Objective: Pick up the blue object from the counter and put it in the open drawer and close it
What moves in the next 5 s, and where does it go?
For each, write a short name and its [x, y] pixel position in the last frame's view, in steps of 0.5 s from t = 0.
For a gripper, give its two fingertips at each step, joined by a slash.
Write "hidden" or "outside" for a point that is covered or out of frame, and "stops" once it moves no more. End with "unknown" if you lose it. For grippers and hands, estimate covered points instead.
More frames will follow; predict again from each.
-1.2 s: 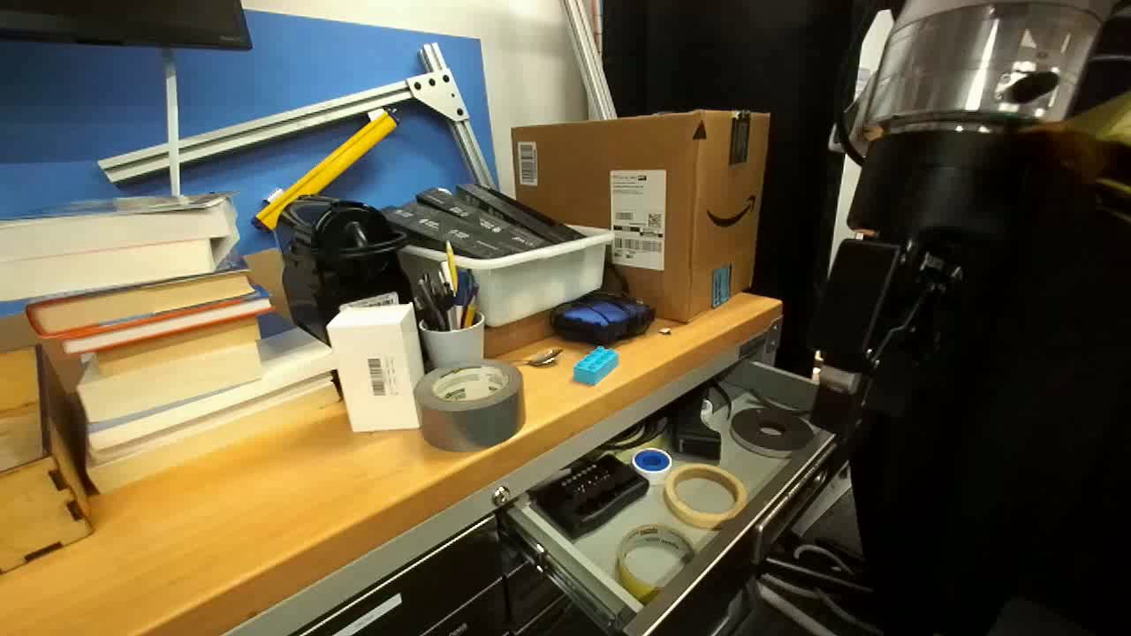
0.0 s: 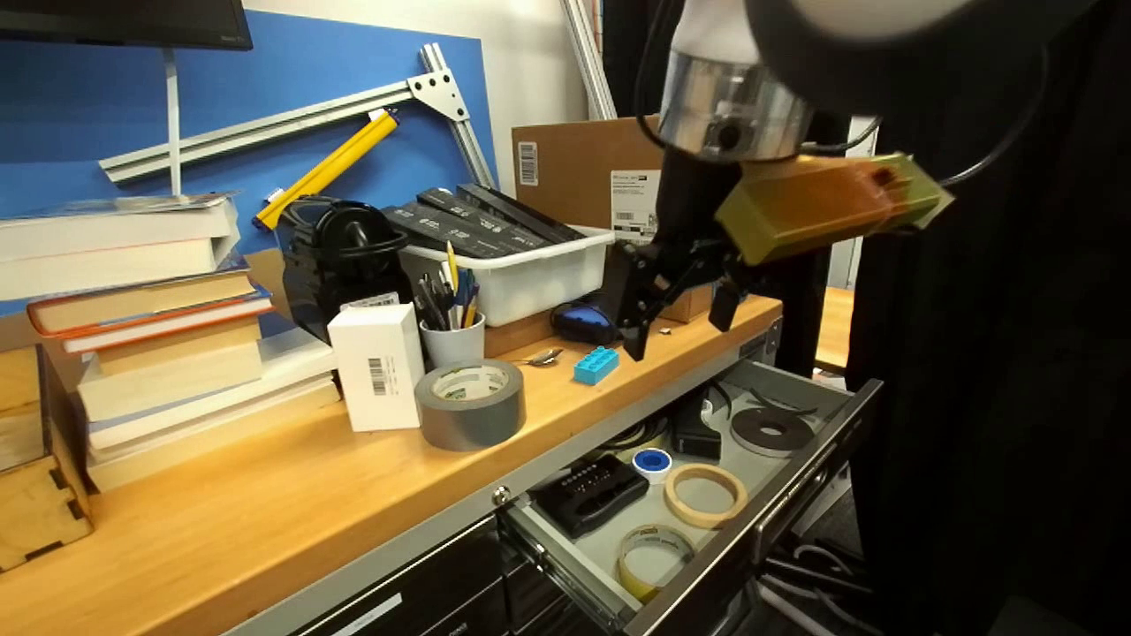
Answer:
blue toy brick: [596, 366] [596, 366] [596, 366] [596, 366] [600, 366] [609, 366] [652, 382] [689, 427] [710, 486] [719, 491] [740, 504]
gray drawer with black front: [689, 495] [689, 495] [689, 495] [689, 495] [689, 495] [689, 495] [689, 495] [689, 495] [689, 495] [699, 503] [719, 516]
gripper: [714, 325]/[636, 352] [673, 353]/[600, 373] [646, 361]/[574, 373] [650, 357]/[579, 365] [638, 351]/[570, 352] [625, 367]/[586, 366] [662, 369]/[636, 371] [725, 439]/[684, 442] [793, 445]/[717, 458] [837, 506]/[771, 544] [874, 526]/[832, 577]

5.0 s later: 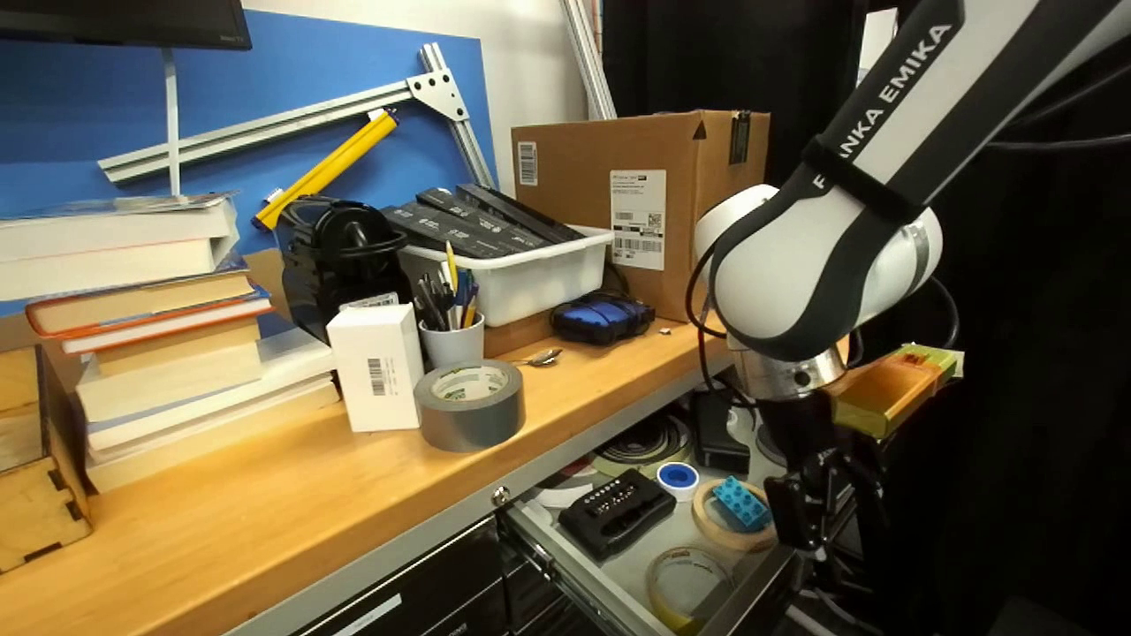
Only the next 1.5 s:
blue toy brick: [740, 504] [741, 506] [671, 469] hidden
gray drawer with black front: [719, 516] [720, 518] [658, 485] [607, 466]
gripper: [874, 526]/[832, 577] [876, 547]/[829, 600] [762, 528]/[693, 555] [655, 515]/[581, 517]

